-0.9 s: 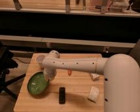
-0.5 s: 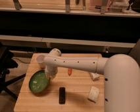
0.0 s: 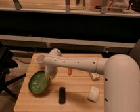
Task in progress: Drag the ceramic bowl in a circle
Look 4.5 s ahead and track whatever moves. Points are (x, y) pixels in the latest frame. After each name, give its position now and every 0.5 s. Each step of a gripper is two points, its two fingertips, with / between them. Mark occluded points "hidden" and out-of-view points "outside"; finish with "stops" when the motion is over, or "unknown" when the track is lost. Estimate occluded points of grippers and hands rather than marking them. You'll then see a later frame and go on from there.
green ceramic bowl: (39, 82) (38, 83) (38, 83) (39, 83) (39, 83) (40, 83) (40, 83) (40, 84) (41, 84) (42, 84)
robot's right gripper: (51, 79)/(50, 79) (51, 79)/(50, 79) (50, 79)/(49, 79) (51, 79)/(50, 79) (52, 79)/(51, 79) (52, 79)/(52, 79) (53, 79)/(52, 79) (53, 79)/(52, 79) (53, 79)/(52, 79) (54, 79)/(53, 79)

